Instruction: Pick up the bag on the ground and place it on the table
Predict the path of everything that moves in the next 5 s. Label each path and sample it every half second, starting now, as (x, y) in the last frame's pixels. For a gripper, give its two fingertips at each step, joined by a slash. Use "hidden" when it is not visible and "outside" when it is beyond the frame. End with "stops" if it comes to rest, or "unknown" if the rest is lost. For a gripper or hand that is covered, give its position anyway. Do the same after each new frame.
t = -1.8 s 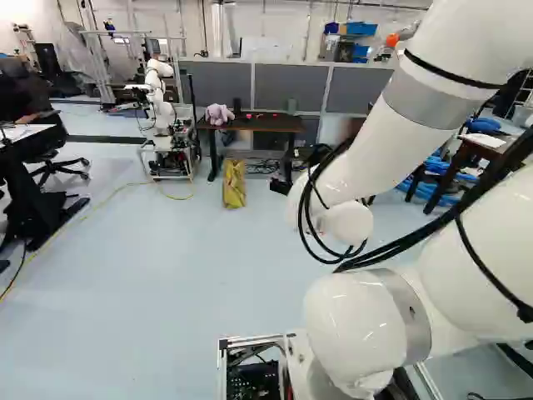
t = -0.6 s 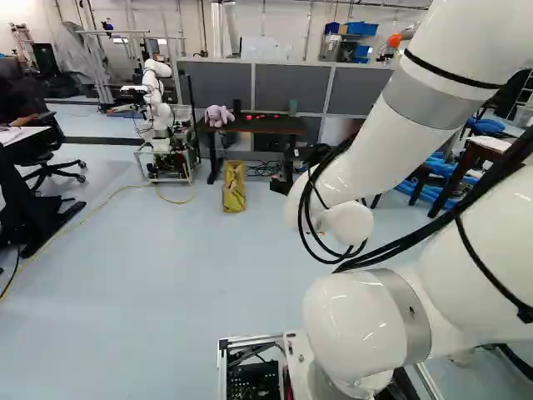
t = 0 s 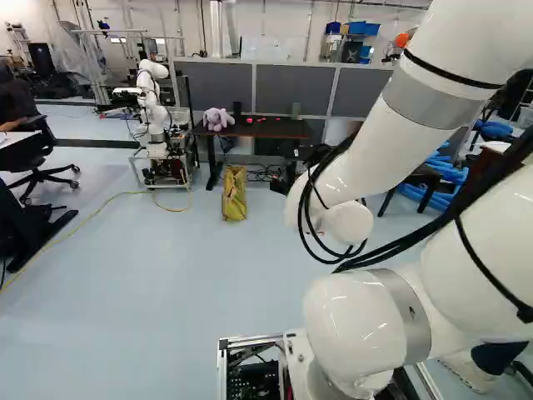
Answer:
yellow and tan tote bag: (235, 193) (244, 199) (262, 206) (269, 217) (275, 228) (280, 238) (280, 246) (281, 254) (281, 261) stops
black two-finger gripper: (301, 229)/(330, 231) (301, 229)/(330, 231) (301, 229)/(330, 231) (301, 229)/(330, 231) (301, 229)/(330, 231) (301, 228)/(329, 230) (300, 225)/(328, 227) (298, 222)/(326, 224) (297, 217)/(324, 219) (294, 209)/(319, 211) (291, 206)/(315, 208)

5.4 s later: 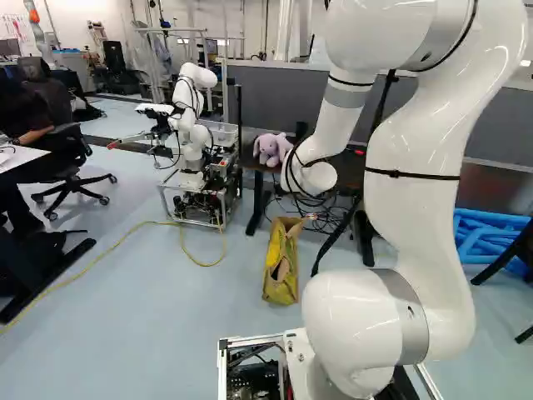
black two-finger gripper: (290, 208)/(313, 209) (287, 211)/(310, 213) (285, 215)/(307, 218) (282, 219)/(303, 222) (279, 224)/(299, 227) (277, 229)/(297, 232) (275, 236)/(294, 238) (275, 240)/(294, 243) (275, 245)/(293, 247) (275, 249)/(293, 252) (276, 253)/(291, 255)

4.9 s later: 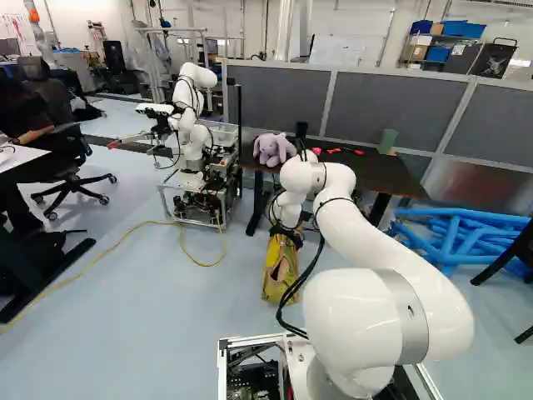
yellow and tan tote bag: (281, 261) (281, 262) (281, 263) (281, 265) (281, 266) (284, 270) (287, 274) (291, 277) (293, 274) (295, 271) (297, 267)
black two-finger gripper: (276, 252)/(292, 255) (280, 255)/(288, 256) (283, 256)/(286, 257) (283, 256)/(287, 257) (284, 256)/(287, 257) (286, 257)/(290, 258) (289, 259)/(293, 260) (292, 261)/(296, 262) (295, 256)/(298, 257) (297, 251)/(301, 252) (300, 246)/(304, 247)

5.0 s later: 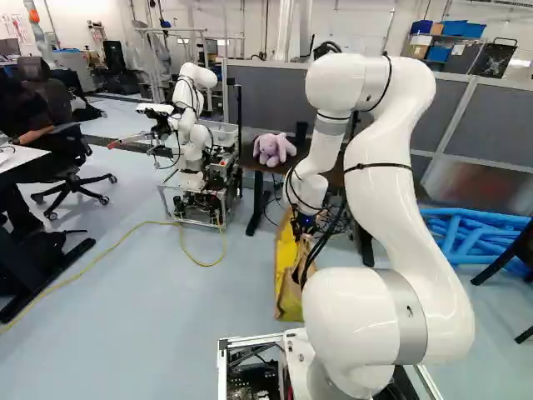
yellow and tan tote bag: (297, 267) (299, 263) (300, 259) (301, 255) (302, 251) (304, 246) (305, 241) (306, 234) (308, 228) (309, 221) (311, 214)
black two-finger gripper: (300, 246)/(304, 247) (302, 240)/(306, 241) (304, 234)/(308, 235) (306, 229)/(311, 230) (308, 223)/(312, 224) (309, 216)/(313, 217) (311, 210)/(315, 211) (312, 203)/(316, 204) (313, 195)/(318, 195) (315, 186)/(319, 187) (317, 176)/(321, 177)

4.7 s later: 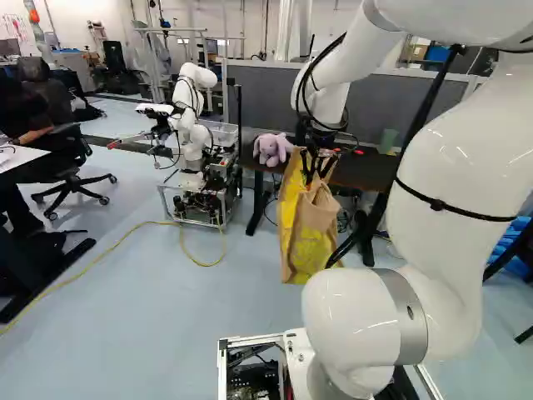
yellow and tan tote bag: (310, 218) (312, 210) (314, 202) (316, 195) (318, 190) (319, 184) (321, 178) stops
black two-finger gripper: (316, 182)/(320, 183) (318, 171)/(322, 172) (320, 160)/(324, 161) (322, 150)/(326, 151) (323, 144)/(328, 144) (325, 137)/(329, 138) (326, 132)/(331, 132) stops

